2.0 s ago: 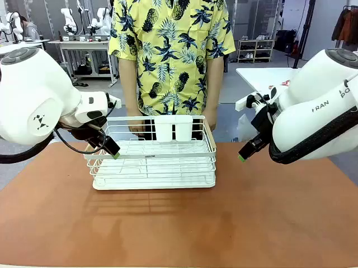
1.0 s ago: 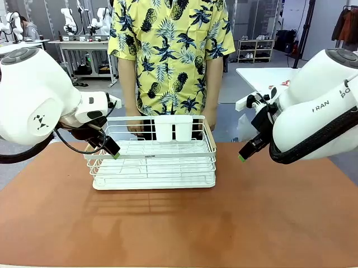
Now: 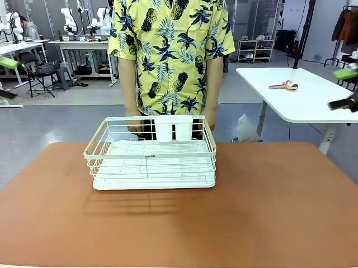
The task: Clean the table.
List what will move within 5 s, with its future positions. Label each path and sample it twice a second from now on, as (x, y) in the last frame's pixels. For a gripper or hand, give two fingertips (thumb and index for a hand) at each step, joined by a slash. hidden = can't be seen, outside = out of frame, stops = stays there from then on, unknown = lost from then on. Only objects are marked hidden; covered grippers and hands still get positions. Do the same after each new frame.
pink lint roller: (285, 85) (285, 85) (285, 85) (285, 85) (285, 85) (285, 85) (286, 84) (240, 81) (194, 78) (157, 79) (132, 86)
hand on the left: (143, 131)/(140, 136) (142, 130)/(140, 136) (141, 130)/(139, 135) (141, 130)/(137, 135) (159, 133)/(156, 139) (218, 116)/(214, 122) (222, 113)/(217, 118) (200, 99)/(196, 104) (178, 85)/(174, 90) (155, 78)/(151, 84) (130, 83)/(125, 90)
hand on the right: (203, 126)/(206, 132) (202, 126)/(206, 131) (202, 124)/(205, 129) (201, 122)/(205, 128) (225, 102)/(229, 106) (263, 82)/(270, 83) (272, 85)/(279, 88) (231, 75)/(234, 81) (189, 65)/(190, 74) (171, 69)/(171, 79) (187, 95)/(188, 103)
robot's left gripper: (9, 68)/(12, 98) outside outside stops
robot's right gripper: (334, 107)/(341, 78) outside outside stops

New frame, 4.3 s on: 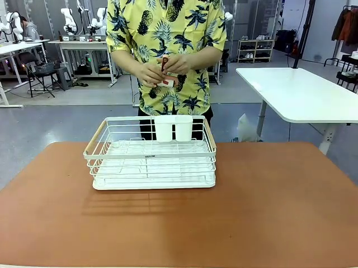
pink lint roller: (167, 76) (142, 83) (117, 91) (93, 98) (89, 97) (87, 95) (85, 94) (83, 94) (81, 94) stops
hand on the left: (164, 76)/(161, 82) (140, 81)/(135, 87) (115, 86)/(110, 93) (90, 91)/(84, 99) (86, 89)/(79, 97) (85, 88)/(78, 95) (83, 87)/(76, 94) (81, 87)/(74, 94) (79, 87)/(71, 94) stops
hand on the right: (164, 59)/(164, 70) (181, 85)/(181, 94) (197, 110)/(199, 118) (213, 136)/(216, 142) (211, 134)/(214, 141) (212, 134)/(215, 141) stops
robot's left gripper: outside outside outside outside outside (20, 53)/(8, 85) (46, 62)/(31, 91) (63, 68)/(48, 96) (71, 74)/(58, 99) (71, 80)/(64, 94) (68, 86)/(67, 87)

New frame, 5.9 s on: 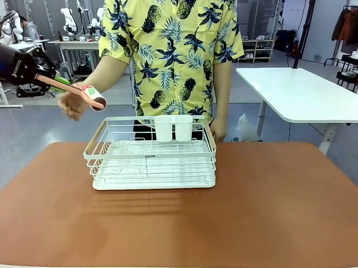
white wire dish rack: (152, 154) (152, 154) (156, 149) (176, 127) (178, 115) (168, 106) (165, 102) (171, 102) (174, 102) stops
pink lint roller: (78, 93) (78, 93) (78, 93) (78, 93) (78, 93) (78, 93) (82, 107) (89, 129) (96, 142) (102, 147) (107, 153)
hand on the left: (63, 104)/(73, 117) (86, 135)/(87, 142) (106, 138)/(98, 148) (131, 121)/(122, 127) (133, 112)/(126, 117) (130, 104)/(123, 109) (131, 100)/(124, 106) (136, 100)/(130, 106) (139, 100)/(133, 106) stops
hand on the right: (213, 135)/(216, 142) (212, 136)/(217, 143) (206, 135)/(217, 146) (224, 118)/(234, 126) (225, 109)/(231, 116) (208, 99)/(214, 106) (203, 96)/(208, 102) (208, 97)/(213, 103) (211, 98)/(216, 104) stops
robot's left gripper: (68, 84)/(65, 90) (68, 84)/(65, 90) (68, 84)/(65, 90) (68, 84)/(65, 90) (68, 84)/(65, 90) (68, 84)/(65, 90) (72, 102)/(68, 105) (85, 127)/(82, 130) (86, 128)/(83, 132) (94, 136)/(91, 139) (100, 143)/(97, 146)

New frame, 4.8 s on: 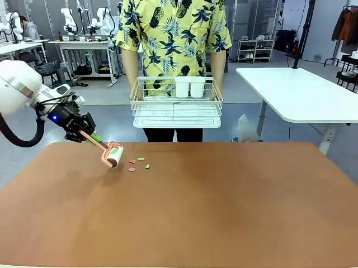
white wire dish rack: (177, 103) (177, 103) (177, 102) (176, 101) (176, 100) (176, 100) (176, 101) (179, 102) (183, 103) (183, 116) (179, 138)
pink lint roller: (106, 151) (109, 156) (118, 159) (144, 159) (164, 157) (142, 131) (86, 102) (50, 106) (51, 109) stops
red paper scrap: (132, 161) (132, 161) (132, 161) (154, 158) (171, 154) (150, 129) (95, 103) (61, 108) stops
pink paper scrap: (131, 169) (131, 169) (131, 169) (152, 165) (168, 159) (145, 135) (88, 108) (52, 113) stops
green rectangular paper scrap: (141, 159) (141, 159) (141, 159) (161, 158) (177, 155) (156, 132) (102, 108) (68, 113) stops
green triangular paper scrap: (147, 166) (147, 166) (147, 166) (163, 164) (175, 161) (153, 137) (97, 111) (61, 115) stops
hand on the left: (142, 100)/(135, 106) (142, 100)/(136, 106) (142, 99)/(136, 106) (142, 98)/(136, 105) (141, 98)/(135, 104) (141, 98)/(135, 104) (141, 98)/(135, 104) (144, 98)/(138, 105) (147, 98)/(141, 105) (142, 109)/(135, 116) (130, 126)/(122, 135)
hand on the right: (212, 99)/(218, 105) (212, 99)/(218, 105) (212, 98)/(218, 104) (212, 97)/(218, 103) (211, 97)/(217, 103) (211, 97)/(217, 103) (212, 97)/(217, 103) (215, 97)/(220, 104) (220, 98)/(225, 104) (225, 108)/(231, 115) (228, 125)/(236, 134)
robot's left gripper: (100, 141)/(97, 144) (102, 147)/(99, 150) (112, 149)/(109, 152) (145, 150)/(142, 152) (158, 149)/(155, 152) (152, 117)/(148, 120) (77, 84)/(71, 84) (50, 96)/(43, 96) stops

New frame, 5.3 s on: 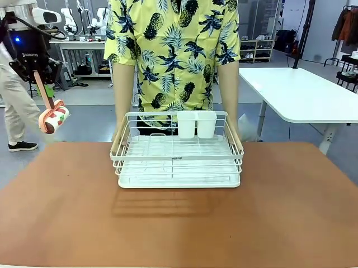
pink lint roller: (51, 109) (51, 109) (51, 109) (59, 108) (69, 107) (73, 126) (77, 144) (76, 151) (75, 156) (73, 162) (73, 168)
red paper scrap: (61, 111) (61, 111) (61, 111) hidden hidden hidden hidden hidden hidden hidden (68, 159)
pink paper scrap: (53, 116) (53, 116) (53, 116) hidden hidden hidden hidden hidden hidden hidden (77, 160)
hand on the left: (123, 137)/(115, 146) (127, 128)/(120, 135) (141, 126)/(137, 131) (137, 126)/(133, 132) (129, 126)/(125, 133) (140, 126)/(136, 133) (150, 127)/(147, 132) stops
hand on the right: (230, 136)/(239, 145) (233, 130)/(238, 137) (232, 128)/(235, 134) (217, 126)/(220, 132) (199, 123)/(202, 129) (207, 124)/(210, 130) (215, 126)/(218, 131) (212, 125)/(216, 131) (211, 125)/(214, 131) stops
robot's left gripper: (50, 96)/(44, 95) (50, 96)/(44, 95) (50, 96)/(44, 95) (54, 94)/(47, 94) (68, 96)/(63, 99) (71, 113)/(69, 116) (72, 135)/(70, 139) (71, 139)/(67, 147) (71, 138)/(65, 150) (64, 132)/(50, 150) (62, 128)/(49, 144)

